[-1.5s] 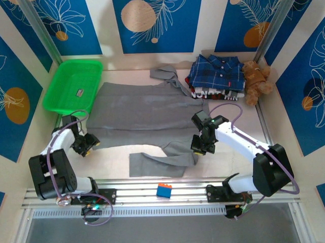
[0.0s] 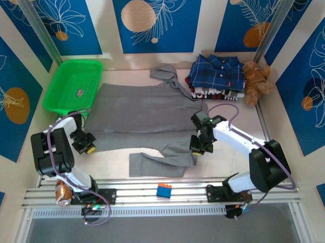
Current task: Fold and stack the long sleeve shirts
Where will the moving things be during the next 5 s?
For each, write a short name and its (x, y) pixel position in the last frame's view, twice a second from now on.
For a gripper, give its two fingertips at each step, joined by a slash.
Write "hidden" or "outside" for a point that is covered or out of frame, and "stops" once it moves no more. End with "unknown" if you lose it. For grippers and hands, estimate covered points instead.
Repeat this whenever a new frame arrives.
gray long sleeve shirt: (149, 122) (151, 119) (153, 117) (154, 115) (154, 114) (153, 114) (153, 114) (153, 112) (152, 110) (152, 108) (152, 107)
robot's left gripper: (92, 151)/(93, 151) (91, 146)/(91, 146) (92, 136)/(92, 135) (92, 127)/(93, 127) (94, 126)/(94, 125) (92, 121)/(96, 117) (94, 105)/(106, 95) (125, 116)/(137, 109) (126, 124)/(138, 118) stops
robot's right gripper: (195, 153)/(195, 153) (199, 151)/(199, 151) (201, 139)/(201, 139) (201, 123)/(201, 123) (199, 115)/(199, 115) (197, 110)/(199, 111) (188, 107)/(200, 108) (159, 162)/(168, 155) (165, 155)/(166, 155) (176, 121)/(176, 121) (169, 98)/(170, 98)

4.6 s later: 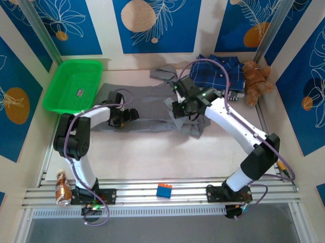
robot's left gripper: (125, 124)/(137, 119) (125, 124)/(137, 119) (125, 124)/(137, 120) (124, 125)/(137, 120) (127, 122)/(139, 116) (150, 115)/(159, 107) (170, 112)/(175, 106) (164, 102)/(167, 99) (160, 107)/(162, 103) (153, 109)/(161, 101) (157, 152)/(168, 144)
robot's right gripper: (178, 112)/(178, 112) (168, 94)/(168, 94) (166, 75)/(166, 75) (160, 71)/(160, 71) (164, 74)/(164, 75) (168, 68)/(168, 68) (169, 74)/(169, 74) (172, 88)/(172, 88) (176, 123)/(178, 132) (193, 125)/(200, 140) (185, 118)/(200, 123)

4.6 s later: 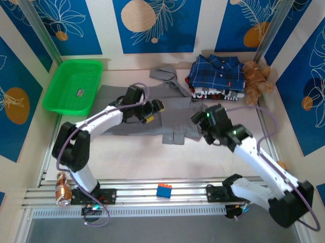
robot's left gripper: (154, 118)/(164, 110) (157, 151)/(168, 143) (164, 141)/(174, 135) (166, 144)/(171, 142) (161, 137)/(161, 137) (130, 115)/(130, 115) (116, 111)/(117, 111) (110, 111)/(110, 112) (105, 118)/(106, 118) (106, 117)/(107, 117) (95, 102)/(107, 109)
robot's right gripper: (194, 120)/(203, 133) (182, 119)/(198, 123) (183, 121)/(197, 125) (193, 117)/(205, 122) (188, 119)/(200, 125) (186, 119)/(200, 125) (182, 122)/(196, 127) (181, 120)/(195, 124) (177, 119)/(189, 122) (178, 124)/(188, 127) (178, 125)/(189, 127)

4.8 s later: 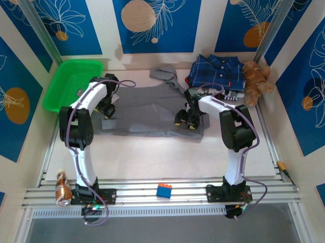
gray long sleeve shirt: (151, 110) (151, 111) (151, 112) (151, 123) (150, 136) (150, 136) (150, 136) (149, 137) stops
robot's left gripper: (98, 111)/(106, 117) (111, 101)/(125, 104) (116, 127)/(127, 124) (113, 143)/(124, 138) (109, 146)/(122, 138) (135, 122)/(147, 117) (134, 138)/(146, 132) (131, 142)/(143, 137) (127, 144)/(139, 138) stops
robot's right gripper: (178, 124)/(189, 127) (181, 125)/(193, 128) (179, 123)/(188, 125) (183, 139)/(193, 141) (183, 140)/(196, 142) (162, 102)/(174, 98) (166, 105)/(174, 100) (173, 97)/(176, 96) (178, 93)/(179, 93) (176, 96)/(177, 96) (177, 93)/(182, 92)

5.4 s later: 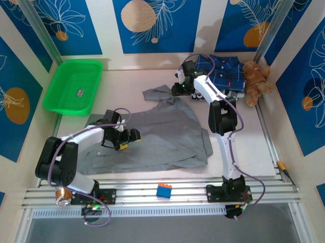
gray long sleeve shirt: (148, 138) (148, 138) (148, 138) (148, 138) (148, 138) (148, 138) (148, 136) (149, 136) (152, 134) (156, 132) (157, 131)
robot's left gripper: (128, 145)/(139, 139) (127, 145)/(139, 139) (128, 145)/(140, 138) (128, 144)/(139, 138) (128, 144)/(139, 138) (127, 144)/(139, 138) (126, 144)/(138, 137) (114, 114)/(127, 108) (101, 114)/(117, 111) (102, 104)/(117, 103) (107, 98)/(118, 99)
robot's right gripper: (174, 94)/(180, 94) (174, 97)/(180, 96) (174, 97)/(177, 96) (174, 99)/(179, 98) (174, 98)/(179, 97) (176, 98)/(176, 98) (181, 90)/(181, 90) (183, 93)/(183, 93) (189, 96)/(189, 96) (199, 96)/(199, 96) (200, 96)/(200, 96)

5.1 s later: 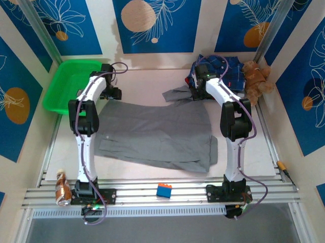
gray long sleeve shirt: (157, 131) (157, 131) (157, 131) (156, 131) (155, 133) (153, 138) (153, 141) stops
robot's left gripper: (108, 99)/(118, 99) (107, 100)/(115, 100) (109, 101)/(113, 101) (110, 102)/(110, 102) (108, 101)/(108, 101) (105, 110)/(105, 110) (101, 123)/(102, 123) (99, 119)/(113, 117) (142, 116)/(155, 114) (141, 127)/(153, 125) (141, 128)/(153, 125)
robot's right gripper: (200, 97)/(200, 97) (199, 97)/(199, 97) (198, 96)/(198, 96) (197, 96)/(197, 96) (197, 100)/(197, 100) (201, 118)/(201, 118) (200, 135)/(200, 135) (193, 138)/(207, 141) (189, 117)/(199, 120) (185, 118)/(191, 119) (188, 116)/(188, 116)

